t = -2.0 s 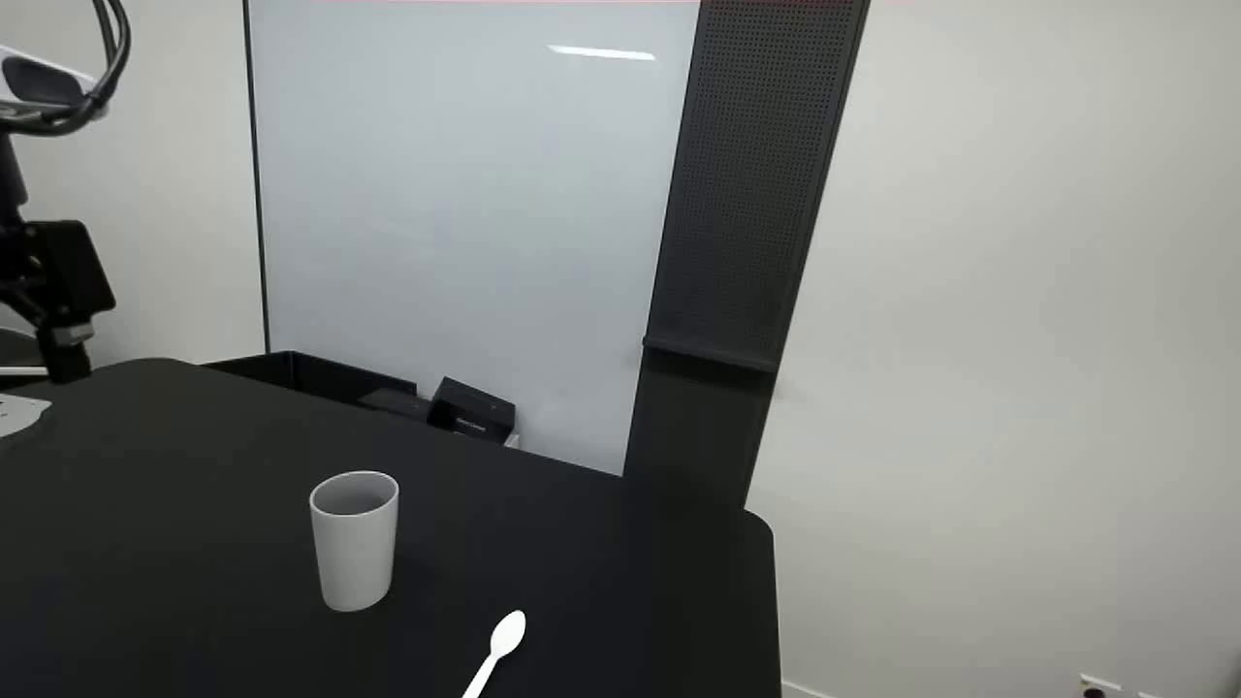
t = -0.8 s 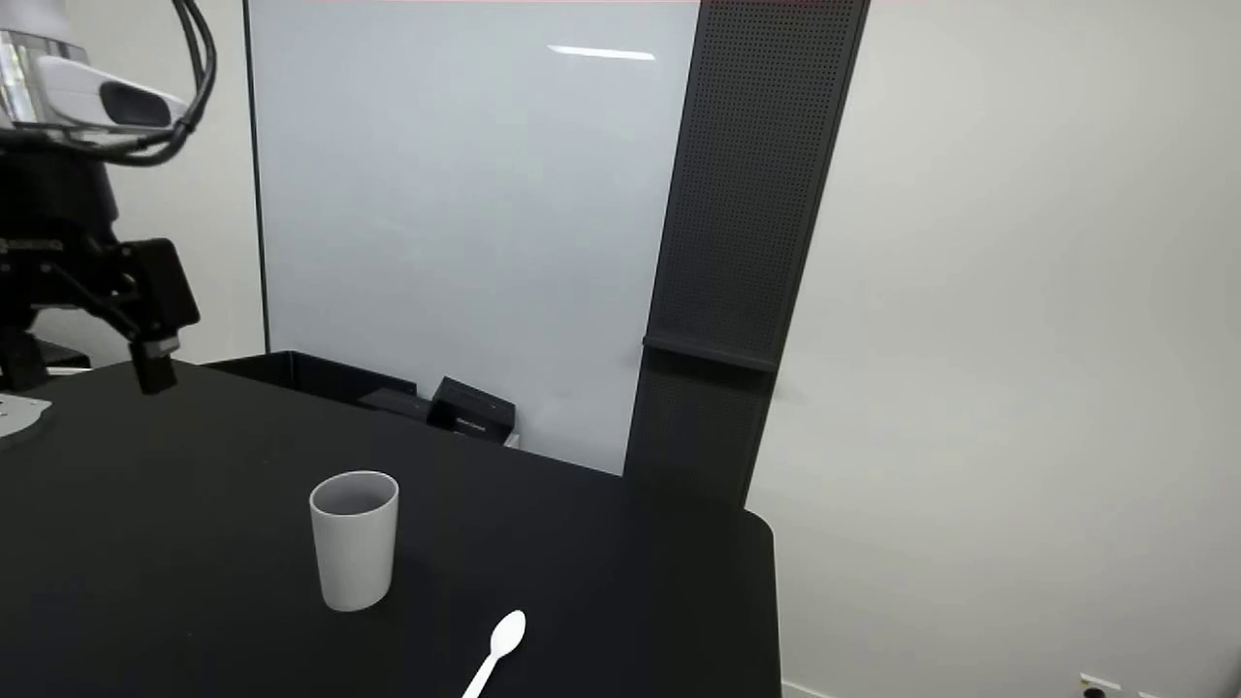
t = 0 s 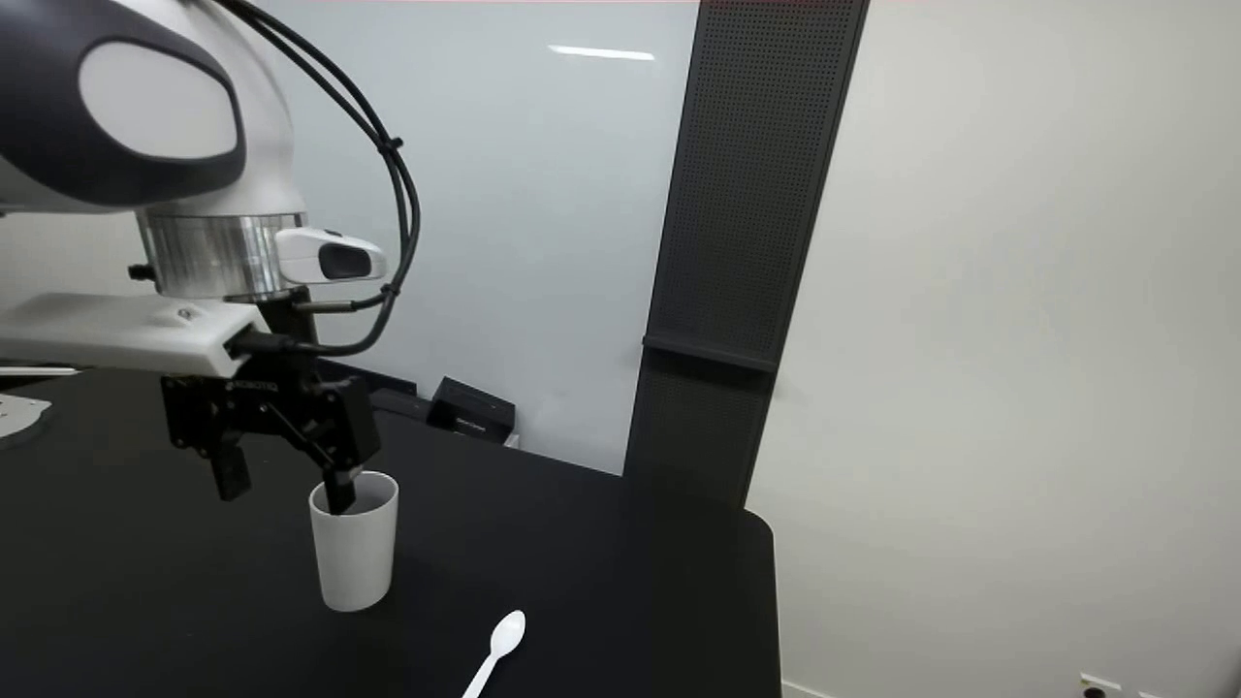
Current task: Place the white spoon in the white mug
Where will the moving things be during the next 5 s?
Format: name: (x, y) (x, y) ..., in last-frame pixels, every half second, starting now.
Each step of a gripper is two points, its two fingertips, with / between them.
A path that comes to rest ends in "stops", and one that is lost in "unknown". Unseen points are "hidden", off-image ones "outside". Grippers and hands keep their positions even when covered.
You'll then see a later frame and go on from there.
black robot gripper: (235, 496)/(341, 510) (306, 555)/(407, 582) (332, 588)/(436, 618) (340, 592)/(446, 626) (358, 592)/(462, 626) (382, 590)/(482, 623) (438, 601)/(530, 634) (450, 616)/(538, 649) (458, 640)/(545, 673) (458, 633)/(545, 664) (446, 635)/(533, 664)

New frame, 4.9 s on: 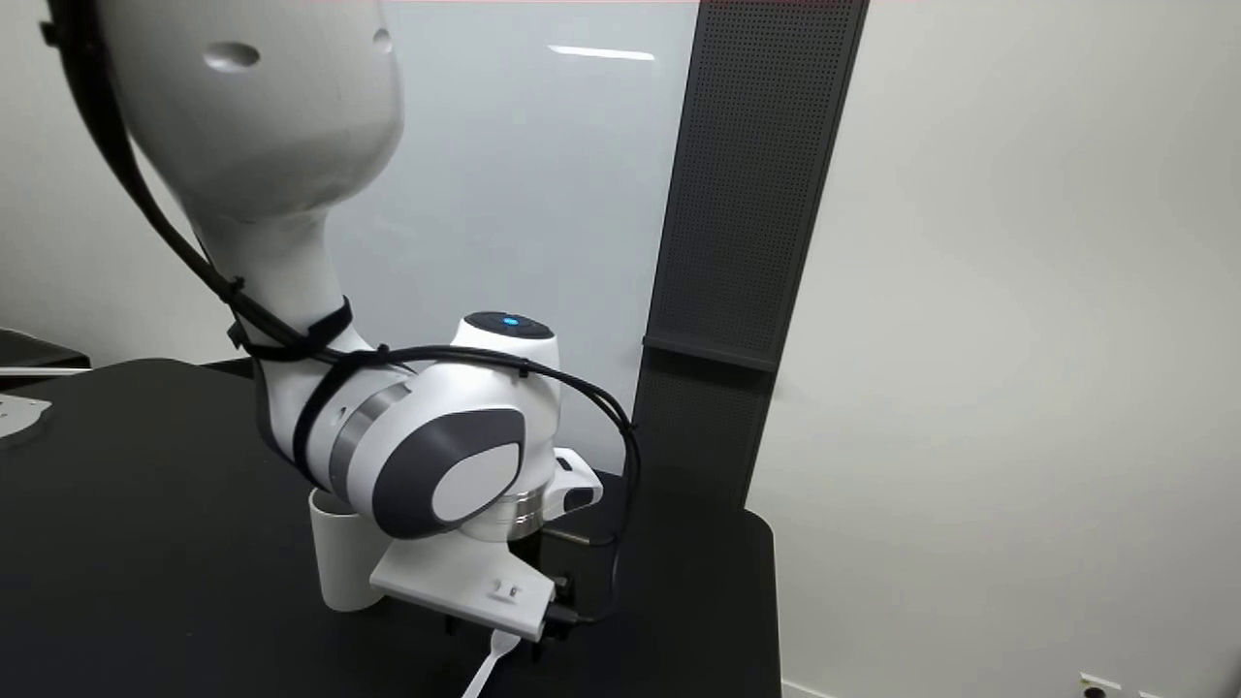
white plastic spoon: (493, 657) (493, 657) (493, 657) (510, 658) (522, 640) (527, 591) (522, 540) (487, 487) (453, 434) (414, 414) (386, 405)
black robot gripper: (448, 634)/(535, 663) (439, 639)/(521, 668) (452, 653)/(518, 677) (491, 653)/(526, 667) (519, 633)/(535, 641) (532, 581)/(545, 591) (532, 527)/(543, 539) (497, 469)/(508, 483) (462, 411)/(472, 426) (420, 391)/(433, 404) (394, 384)/(405, 399)

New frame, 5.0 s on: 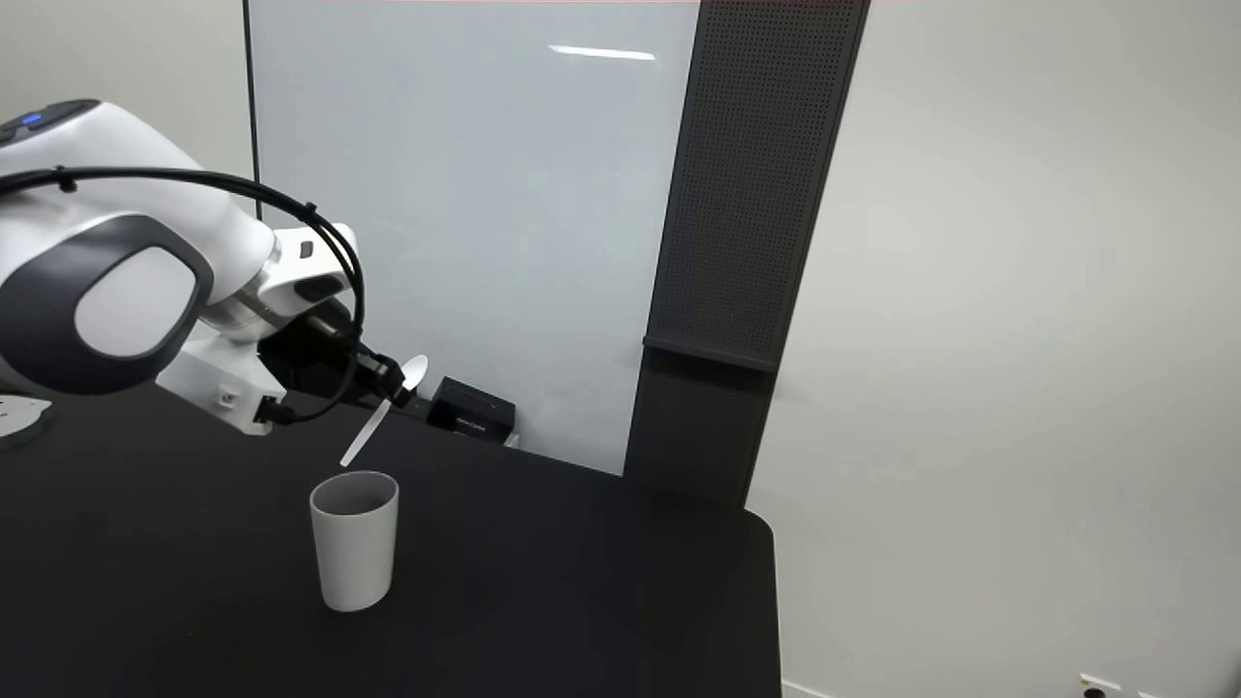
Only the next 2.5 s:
white plastic spoon: (386, 405) (390, 442) (379, 485) (358, 536) stops
black robot gripper: (394, 384)/(405, 399) (397, 420)/(407, 436) (397, 457)/(412, 476) (402, 441)/(438, 478) (409, 432)/(457, 463) (372, 477)/(448, 491)

